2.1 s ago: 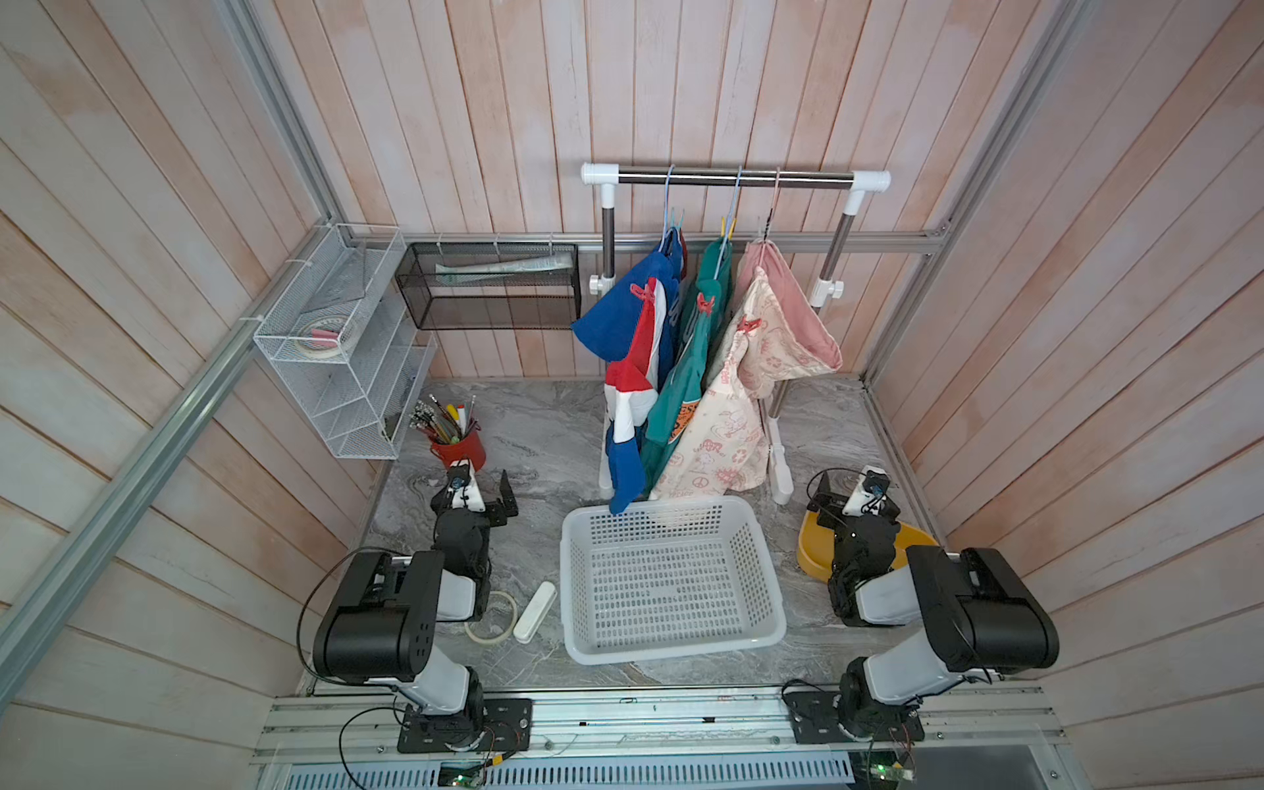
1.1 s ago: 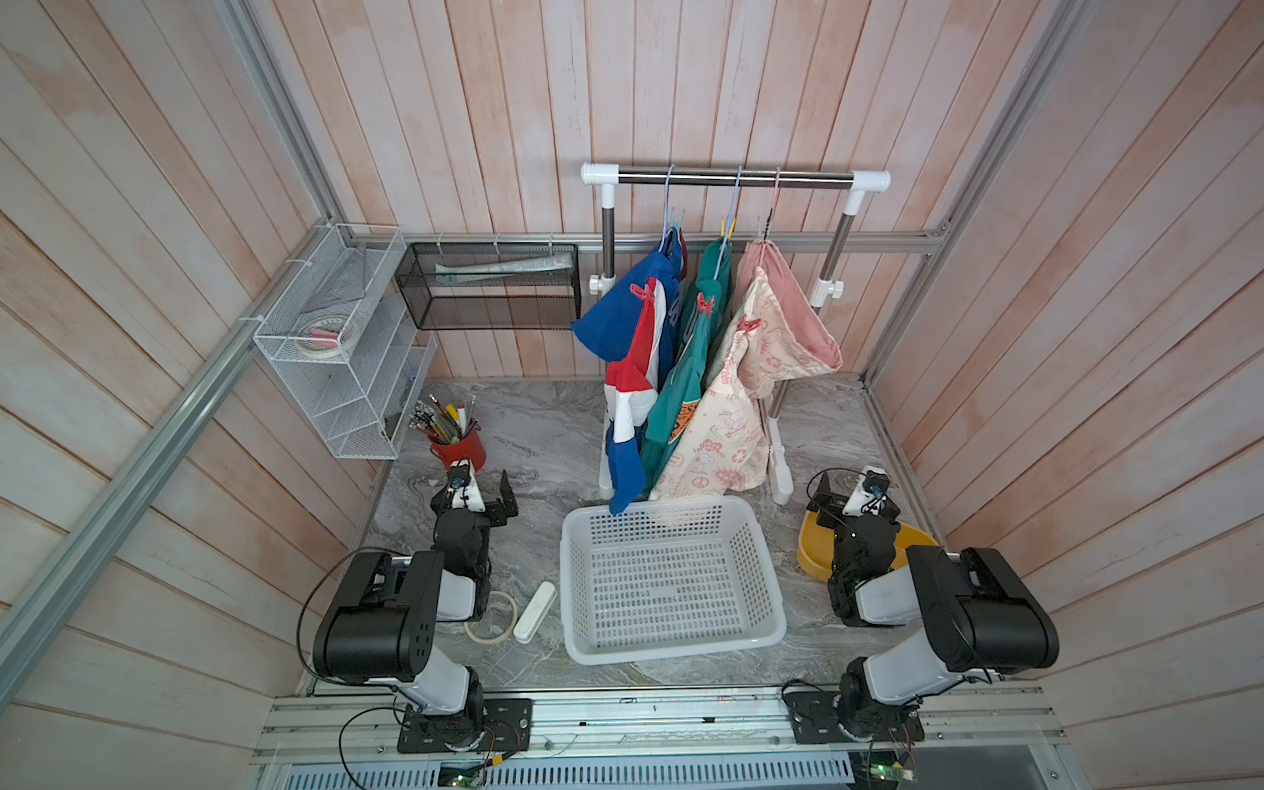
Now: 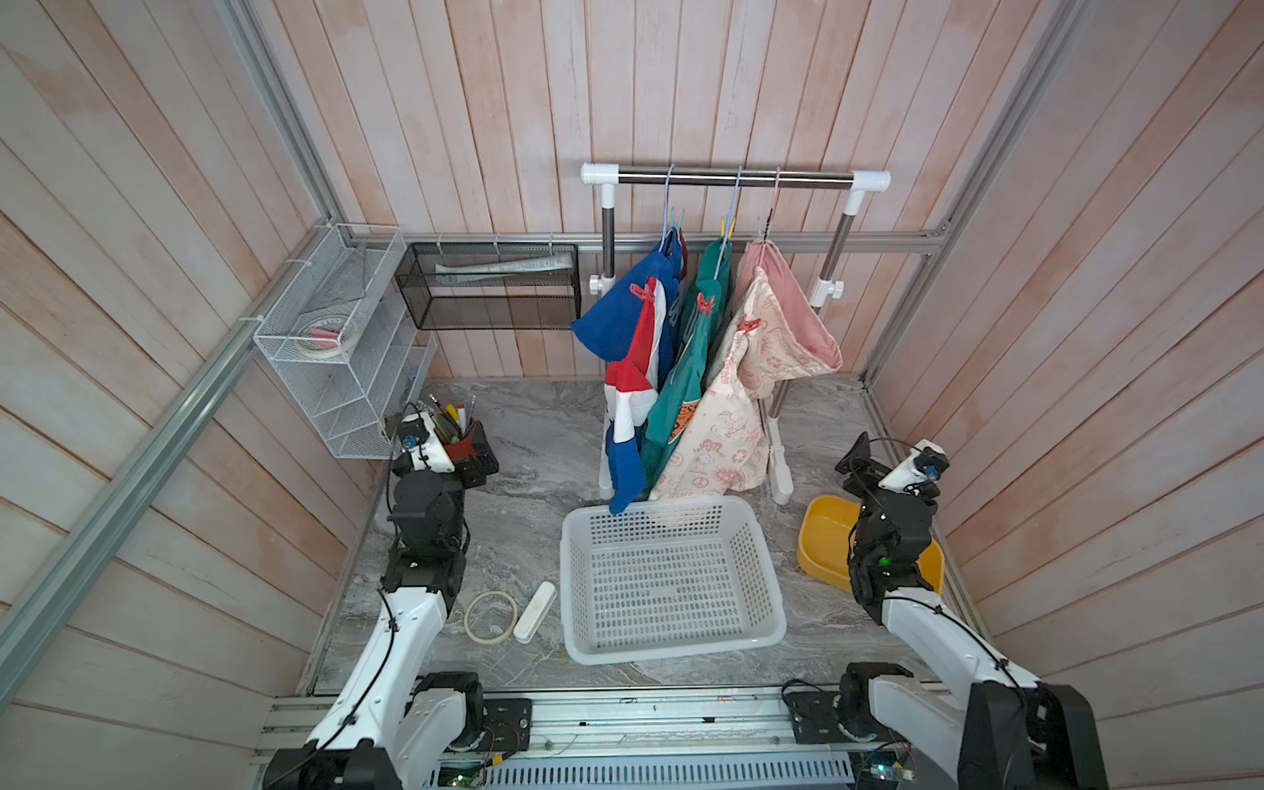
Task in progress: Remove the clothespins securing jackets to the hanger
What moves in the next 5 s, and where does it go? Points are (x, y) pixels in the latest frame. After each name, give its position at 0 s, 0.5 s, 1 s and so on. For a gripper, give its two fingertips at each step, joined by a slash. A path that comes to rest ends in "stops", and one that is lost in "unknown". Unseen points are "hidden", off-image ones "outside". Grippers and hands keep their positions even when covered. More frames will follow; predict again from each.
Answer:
blue, red and white jacket: (632, 361) (632, 361) (633, 361) (634, 359) (622, 350) (610, 340) (582, 392) (557, 435) (541, 468) (566, 486) (618, 492)
light blue wire hanger: (664, 233) (664, 233) (664, 233) (659, 229) (637, 207) (614, 186) (583, 245) (556, 290) (540, 324) (574, 342) (636, 354)
red clothespin: (642, 290) (642, 290) (642, 290) (638, 286) (616, 266) (594, 245) (545, 311) (500, 370) (467, 419) (489, 439) (548, 438)
teal clothespin: (675, 223) (675, 223) (675, 223) (675, 223) hidden hidden (620, 255) (611, 269) (605, 293) (656, 312) (723, 331)
green jacket: (687, 361) (687, 361) (687, 361) (687, 361) (686, 361) (685, 361) (684, 361) (687, 360) (694, 357) (715, 352) (719, 352)
pink floral jacket: (749, 381) (749, 381) (749, 381) (749, 381) (749, 381) (749, 381) (749, 381) (749, 381) (753, 381) (769, 376) (775, 373)
robot's left gripper: (424, 435)/(478, 422) (552, 379)/(607, 386) (594, 343)/(650, 354) (624, 343)/(637, 345) (626, 312)/(627, 312) (602, 305)/(603, 305) (562, 381)/(564, 381) (506, 438)/(507, 439) (492, 488)/(494, 489) (506, 509)/(507, 511) (581, 488)/(582, 489)
robot's right gripper: (868, 433)/(917, 459) (895, 411)/(931, 446) (864, 421)/(899, 450) (837, 417)/(875, 436) (808, 419)/(849, 427) (779, 423)/(819, 421) (690, 459)/(726, 442) (624, 434)/(661, 415) (650, 359)/(688, 360) (668, 366)/(704, 368) (697, 419)/(727, 415)

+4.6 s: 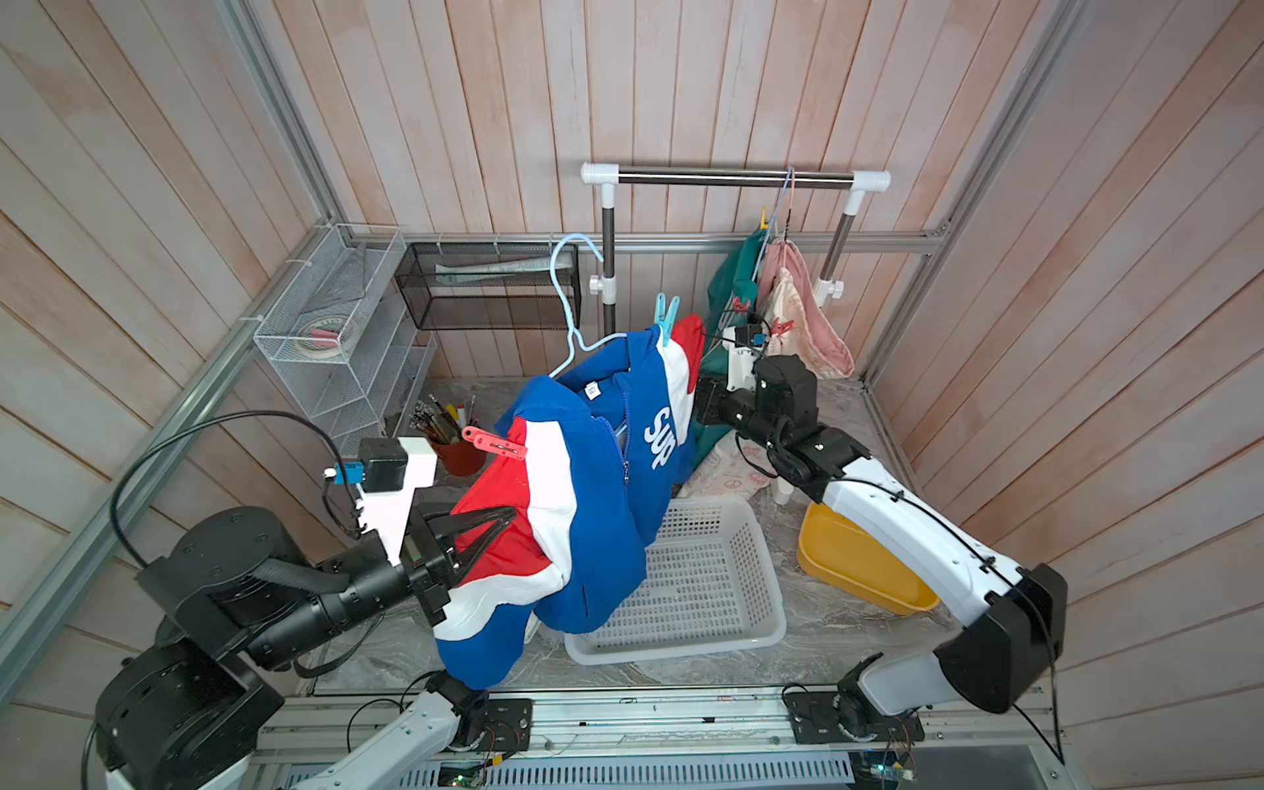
blue, red and white jacket: (571, 490) (630, 493) (689, 496) (689, 518) (658, 543) (651, 549) (659, 552) (672, 562) (681, 561) (690, 559) (692, 560)
light blue wire hanger: (581, 346) (650, 356) (719, 367) (705, 404) (662, 448) (658, 462) (673, 459) (701, 488) (722, 511) (740, 530) (744, 536)
red clothespin: (494, 442) (562, 436) (630, 431) (624, 467) (589, 512) (580, 520) (601, 511) (628, 523) hidden hidden hidden
teal clothespin: (666, 316) (737, 335) (808, 354) (790, 385) (737, 421) (734, 434) (737, 436) (756, 459) (765, 474) (773, 487) (777, 490)
robot's left gripper: (518, 505)/(519, 507) (593, 486)/(594, 487) (636, 488)/(636, 489) (633, 525)/(633, 526) (595, 556)/(595, 557) (582, 563)/(583, 564) (603, 549)/(604, 550) (626, 560)/(626, 561) (639, 569)/(639, 570) (654, 579)/(654, 580) (661, 588)/(661, 590)
robot's right gripper: (670, 380)/(705, 380) (702, 429)/(732, 424) (747, 443)/(777, 444) (740, 465)/(769, 468) (681, 502)/(709, 500) (680, 527)/(708, 528) (759, 501)/(788, 518) (786, 455)/(812, 473) (777, 458)/(797, 476) (771, 477)/(790, 495) (778, 475)/(793, 491)

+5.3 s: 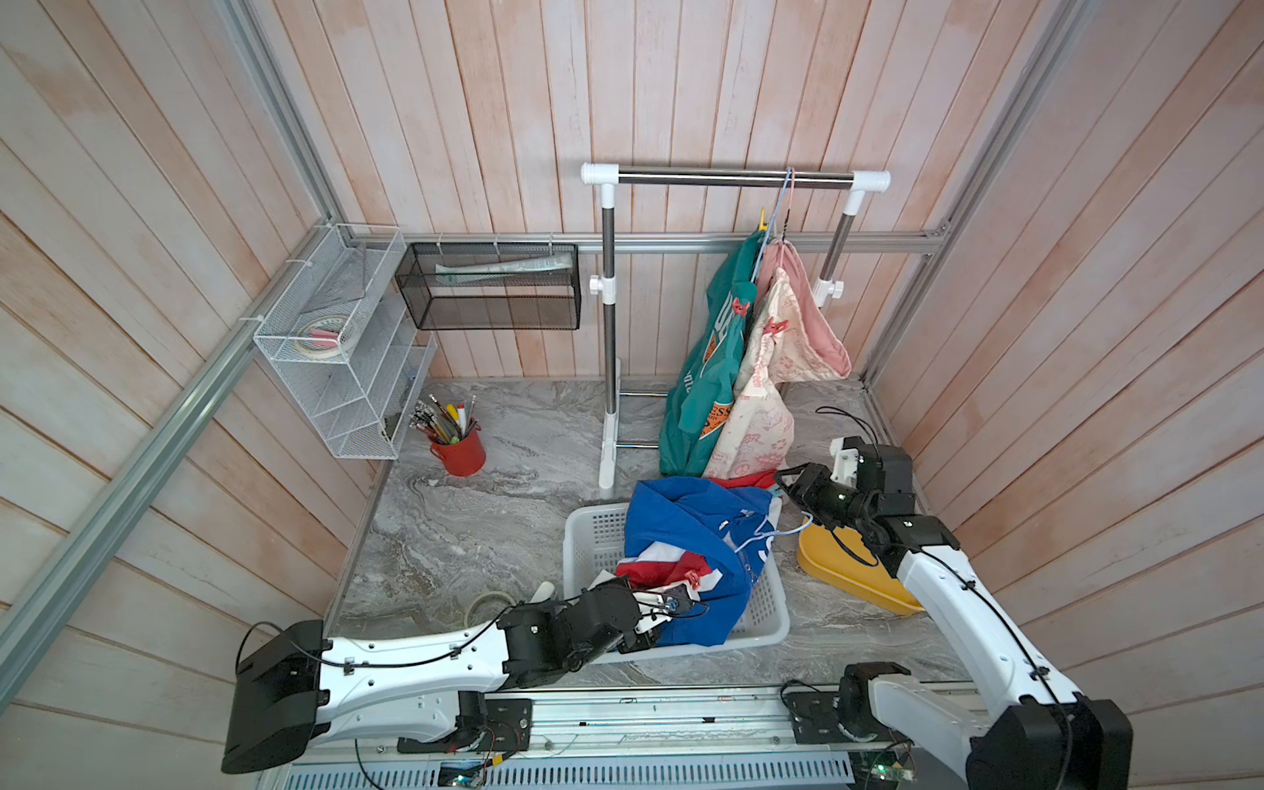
light blue wire hanger: (747, 539) (749, 543) (751, 545) (751, 545) (751, 543) (751, 543) (751, 541) (734, 523) (725, 509) stops
teal clothespin: (780, 492) (782, 494) (782, 494) (794, 492) (863, 515) (839, 531) (820, 517) hidden hidden hidden hidden
robot's left gripper: (663, 592)/(664, 593) (665, 596)/(666, 598) (666, 598)/(666, 599) (666, 599)/(666, 600) (664, 598)/(665, 599) (665, 598)/(665, 599) (665, 597)/(665, 599) (656, 585)/(657, 586) (643, 569)/(644, 570) stops
robot's right gripper: (775, 474)/(788, 488) (779, 478)/(786, 487) (783, 483)/(786, 487) (807, 477)/(810, 480) (877, 508)/(880, 513) (848, 524)/(851, 528) (824, 500)/(833, 515) (823, 469)/(841, 485) (755, 501)/(776, 497) (727, 485)/(748, 475) (719, 478)/(731, 472)

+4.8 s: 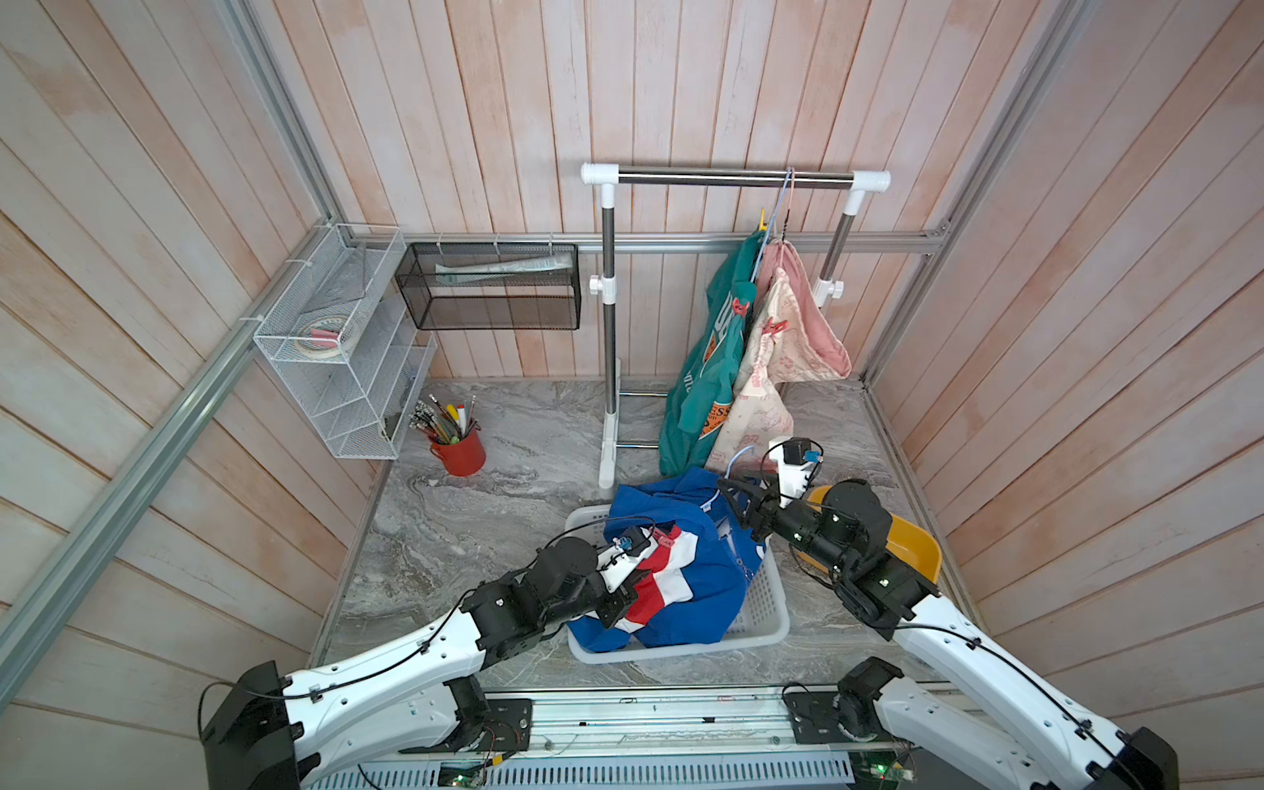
red clothespin: (662, 537) (661, 535) (660, 532) (661, 531) (662, 531) (662, 529) (665, 523) (661, 512) (655, 500) (649, 488) hidden
robot's left gripper: (647, 571)/(648, 572) (648, 571)/(649, 572) (631, 556)/(654, 591) (627, 512)/(657, 554) (651, 511)/(673, 543) (655, 515)/(667, 530) (659, 512)/(664, 517) (647, 487)/(652, 491) (640, 471)/(644, 474) (635, 473)/(639, 475) (637, 481)/(640, 483)
robot's right gripper: (719, 480)/(735, 472) (718, 476)/(722, 473) (719, 474)/(721, 473) (722, 473)/(724, 472) (723, 473)/(725, 472) (724, 472)/(726, 471) (724, 472)/(726, 471) (729, 479)/(752, 469) (730, 482)/(761, 465) (649, 496)/(677, 468) (633, 491)/(650, 469)

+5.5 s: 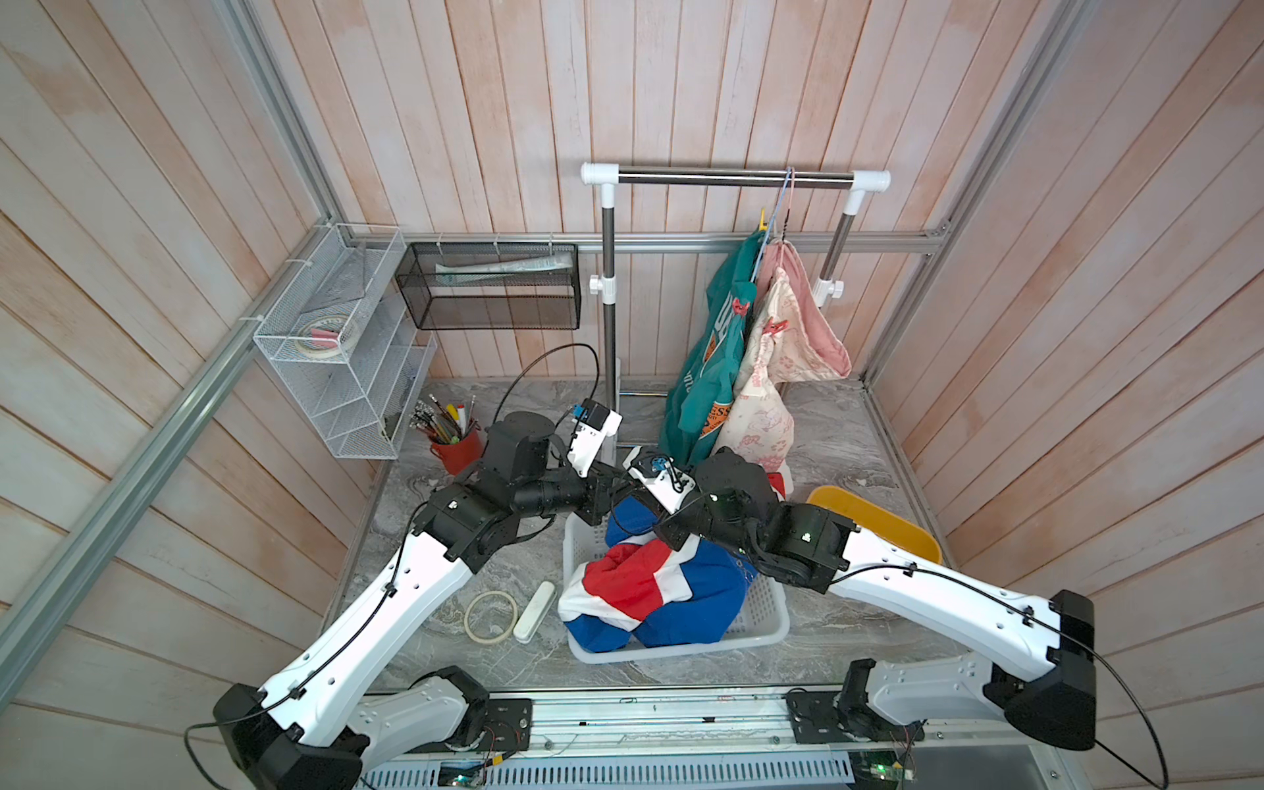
blue, red and white jacket: (670, 563) (670, 563) (670, 563) (670, 563) (670, 563) (670, 563) (670, 562) (670, 562) (670, 561) (685, 552) (699, 543)
light blue wire hanger: hidden (727, 504) (727, 504) (727, 504) (727, 504) (727, 504) (725, 504) (723, 504) (721, 504) (737, 491) (752, 480)
white plastic basket: (673, 579) (673, 579) (673, 579) (673, 579) (673, 579) (673, 579) (673, 579) (673, 579) (673, 579) (686, 570) (697, 562)
robot's left gripper: (637, 482)/(641, 484) (599, 470)/(635, 494) (641, 518)/(671, 554) (648, 536)/(676, 574) (651, 543)/(674, 575) (657, 548)/(668, 560) (657, 542)/(661, 546) (658, 545)/(662, 550) (659, 543)/(664, 548) (630, 524)/(660, 556) (605, 536)/(637, 564)
robot's right gripper: (633, 491)/(637, 486) (678, 452)/(684, 447) (898, 428)/(905, 431) (859, 520)/(863, 525) (845, 503)/(861, 519) (771, 478)/(791, 476) (710, 506)/(731, 494) (706, 477)/(721, 470) (706, 476)/(708, 475) (731, 459)/(733, 458) (759, 441)/(762, 440)

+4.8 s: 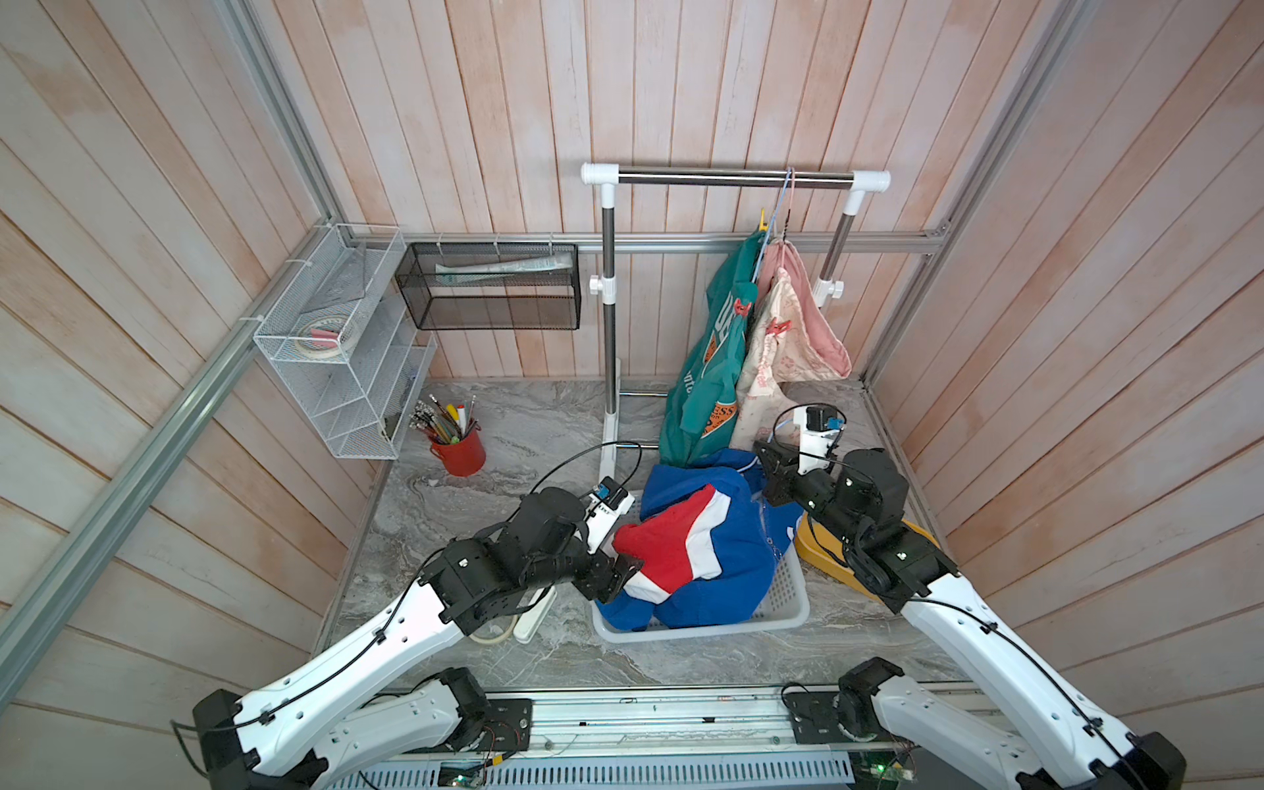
blue, red and white jacket: (699, 543) (699, 543) (697, 542) (694, 540) (691, 538) (688, 536) (725, 519) (729, 519) (731, 519) (731, 519) (717, 529)
light blue wire hanger: (752, 480) (752, 480) (752, 475) (751, 468) (756, 463) (761, 459) (775, 463) (769, 468) (768, 468) (762, 468) (751, 460)
white plastic basket: (697, 563) (697, 561) (699, 560) (701, 559) (702, 558) (703, 555) (735, 537) (735, 537) (735, 537) (735, 537) (727, 547)
robot's left gripper: (606, 534)/(640, 564) (625, 543)/(634, 550) (625, 546)/(626, 546) (610, 535)/(610, 535) (595, 528)/(596, 528) (585, 528)/(586, 528) (592, 504)/(626, 525) (658, 513)/(687, 554) (689, 529)/(702, 551) (691, 530)/(692, 531) (677, 518)/(678, 519)
robot's right gripper: (757, 442)/(760, 441) (759, 441)/(762, 440) (761, 432)/(764, 431) (764, 430)/(767, 430) (782, 417)/(785, 417) (790, 417)/(793, 418) (797, 424)/(799, 424) (796, 426)/(799, 427) (796, 426)/(799, 427) (797, 425)/(799, 426) (784, 423)/(786, 423)

